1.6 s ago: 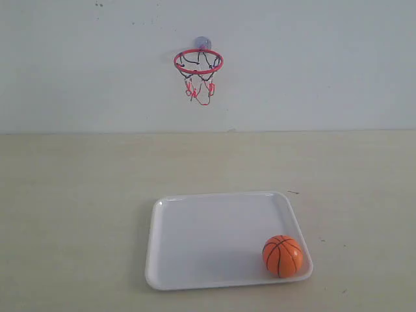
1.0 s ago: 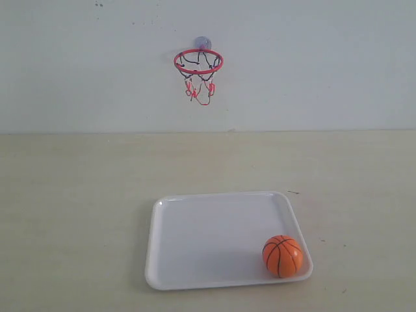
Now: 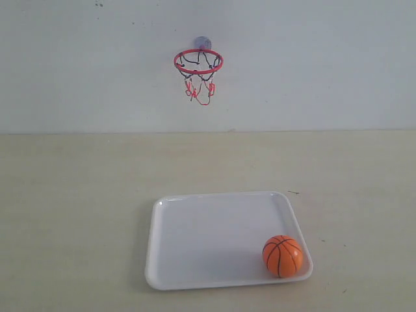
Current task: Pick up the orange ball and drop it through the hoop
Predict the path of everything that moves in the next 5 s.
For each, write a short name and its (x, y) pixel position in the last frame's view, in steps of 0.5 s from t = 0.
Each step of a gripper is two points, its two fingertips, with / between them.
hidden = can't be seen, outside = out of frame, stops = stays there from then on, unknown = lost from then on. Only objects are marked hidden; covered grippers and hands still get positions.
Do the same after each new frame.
small orange basketball: (283, 256) (283, 256) (283, 256) (283, 256) (278, 258) (258, 213) (231, 136) (202, 54) (215, 34) hidden (202, 20)
robot's right gripper: outside (330, 203)/(341, 202) (267, 243)/(304, 236) (265, 250)/(307, 242) (261, 261)/(298, 255) (257, 259)/(287, 252) (219, 136)/(248, 132) (189, 57)/(217, 56) (205, 40)/(231, 38) (203, 24)/(230, 24) (191, 37)/(217, 34)

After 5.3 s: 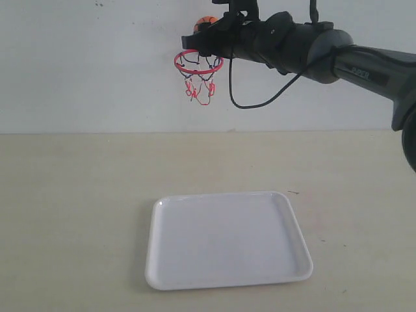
small orange basketball: (207, 29) (207, 29) (172, 126) (117, 127) (73, 131) hidden hidden hidden hidden hidden hidden
robot's right gripper: (194, 38)/(220, 35) (194, 37)/(221, 34) (193, 37)/(223, 34) (194, 42)/(223, 38) (241, 84)/(257, 86) (271, 171)/(271, 171) outside outside outside (398, 228)/(398, 228) outside

